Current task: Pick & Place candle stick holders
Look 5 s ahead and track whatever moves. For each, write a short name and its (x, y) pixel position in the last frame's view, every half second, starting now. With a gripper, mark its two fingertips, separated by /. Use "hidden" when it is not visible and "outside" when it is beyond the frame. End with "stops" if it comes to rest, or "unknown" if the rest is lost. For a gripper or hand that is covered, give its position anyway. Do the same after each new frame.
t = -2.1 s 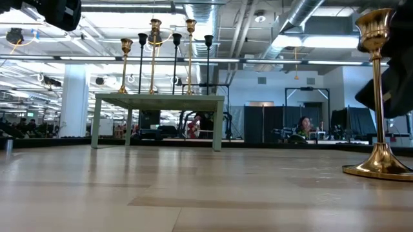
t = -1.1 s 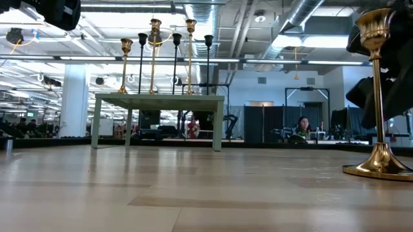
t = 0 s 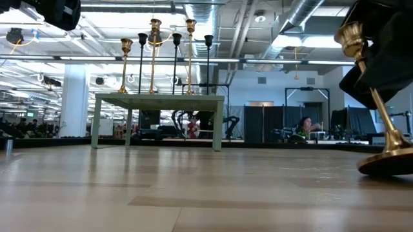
gold candlestick holder: (376, 100) (312, 63) (248, 53) (223, 49) (216, 57) (208, 64) stops
robot's right gripper: (360, 87)/(358, 89) (302, 58)/(302, 58) (244, 48)/(244, 48) (221, 44)/(221, 44) (204, 56)/(204, 56) (206, 63)/(206, 63) (208, 69)/(208, 69) (208, 67)/(208, 67) (208, 67)/(208, 68) (207, 67)/(208, 68) (210, 60)/(212, 65)

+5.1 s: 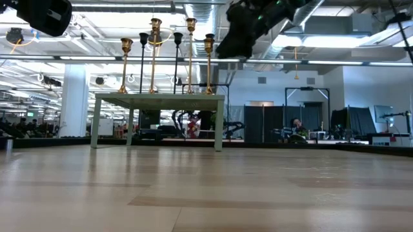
robot's left gripper: outside outside outside outside (57, 2)/outside outside (121, 3)/outside (127, 14)/outside (129, 22)/(113, 2) (121, 12)/(119, 10) outside
robot's right gripper: (214, 54)/(216, 59) (234, 29)/(234, 35) (236, 23)/(236, 23) (241, 31)/(241, 31) outside (274, 4)/(274, 4) outside outside outside (286, 0)/(286, 0) (308, 6)/(308, 6)

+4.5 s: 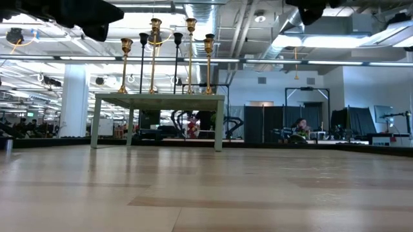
robot's left gripper: (121, 12)/(119, 10) outside outside outside outside (80, 30)/(80, 29) (90, 67)/(90, 67) (85, 64)/(84, 64) (31, 53)/(29, 53) stops
robot's right gripper: (286, 0)/(286, 0) (308, 6)/(308, 6) (322, 10)/(322, 10) (340, 6)/(340, 6) (348, 10)/(348, 10) (331, 44)/(331, 44) (331, 61)/(331, 61) (330, 64)/(330, 64) (333, 79)/(333, 79) stops

